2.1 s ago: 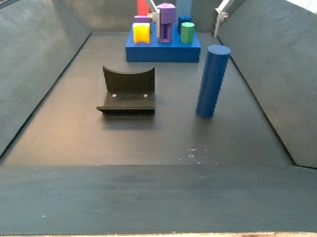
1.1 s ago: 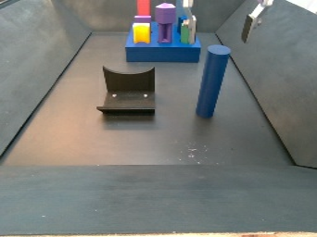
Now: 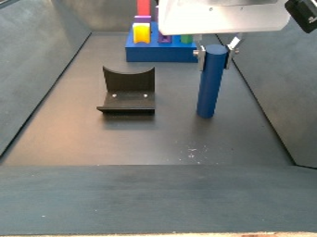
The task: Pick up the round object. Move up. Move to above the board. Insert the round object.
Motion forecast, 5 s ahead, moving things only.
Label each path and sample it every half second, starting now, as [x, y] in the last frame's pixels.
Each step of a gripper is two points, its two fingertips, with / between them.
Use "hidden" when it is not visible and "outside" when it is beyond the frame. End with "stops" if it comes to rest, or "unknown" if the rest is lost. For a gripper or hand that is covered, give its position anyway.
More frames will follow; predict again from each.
dark blue cylinder: [212, 81] [212, 81] [212, 81] [212, 81] [213, 81] [213, 81] [213, 81] [213, 81] [213, 81] [219, 64] [229, 33]
gripper: [200, 68]/[226, 67] [204, 68]/[223, 67] [204, 67]/[223, 66] [206, 68]/[225, 67] [206, 68]/[224, 67] [205, 68]/[224, 67] [205, 68]/[224, 67] [205, 68]/[224, 67] [205, 68]/[224, 67] [210, 50]/[229, 50] [221, 11]/[242, 11]

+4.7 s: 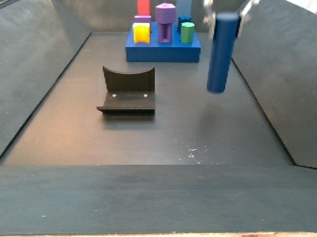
dark blue cylinder: [222, 53] [233, 20] hidden hidden hidden hidden hidden hidden hidden [167, 2] [166, 4]
gripper: [214, 35]/[234, 35] outside outside outside outside outside outside outside outside outside outside

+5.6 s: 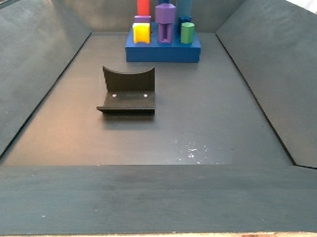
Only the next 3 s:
dark blue cylinder: [164, 7] [164, 8] [165, 8] [165, 9] [164, 12] [163, 15] [163, 16]
gripper: outside outside outside outside outside [157, 6]/[169, 5] [157, 11]/[169, 11]

